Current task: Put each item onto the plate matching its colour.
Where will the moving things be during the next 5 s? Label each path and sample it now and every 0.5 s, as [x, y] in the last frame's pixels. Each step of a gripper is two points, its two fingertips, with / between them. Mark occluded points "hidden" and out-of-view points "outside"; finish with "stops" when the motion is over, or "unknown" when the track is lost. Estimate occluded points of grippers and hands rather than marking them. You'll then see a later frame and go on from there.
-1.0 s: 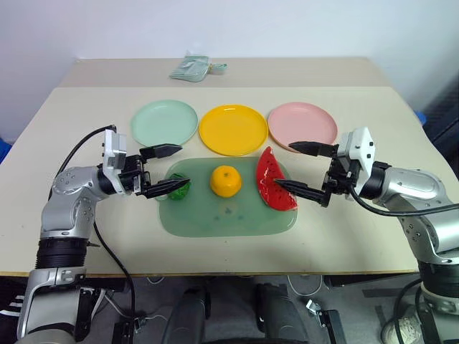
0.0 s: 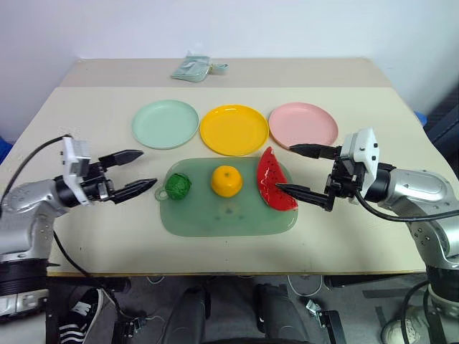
green lime: [177, 186] [177, 186] [176, 153] [160, 141] [158, 134] stops
yellow-orange citrus fruit: [227, 181] [227, 181] [227, 181] [227, 181] [227, 181] [227, 181] [235, 172] [219, 124] [229, 140] stops
left gripper: [143, 152]/[158, 180] [177, 166]/[190, 190] [174, 143]/[191, 158] [158, 130]/[179, 130] [177, 110]/[197, 122] [228, 158]/[234, 186] [237, 156]/[247, 182] [212, 118]/[234, 120] [223, 99]/[241, 119] [188, 148]/[193, 179] [186, 154]/[189, 190]
right gripper: [288, 148]/[275, 184] [277, 156]/[269, 200] [275, 146]/[265, 188] [275, 114]/[255, 148] [267, 119]/[249, 154] [263, 139]/[251, 178] [272, 139]/[257, 175] [297, 113]/[275, 139] [283, 122]/[261, 150] [280, 143]/[258, 168] [278, 159]/[262, 183]

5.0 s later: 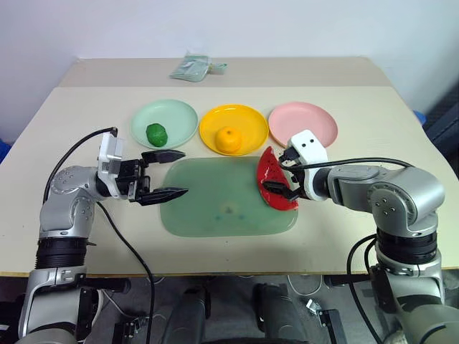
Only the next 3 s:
red watermelon slice: [275, 183] [278, 168] [306, 116] [290, 115] [289, 117] [291, 119] [292, 120]
left gripper: [186, 154]/[189, 190] [185, 148]/[191, 183] [187, 117]/[205, 143] [184, 125]/[203, 150] [183, 133]/[199, 160] [180, 141]/[194, 169] [176, 146]/[187, 176]
right gripper: [278, 159]/[262, 183] [283, 145]/[275, 166] [308, 100]/[305, 123] [316, 95]/[301, 104] [308, 103]/[294, 119] [293, 124]/[282, 149] [280, 137]/[270, 170]

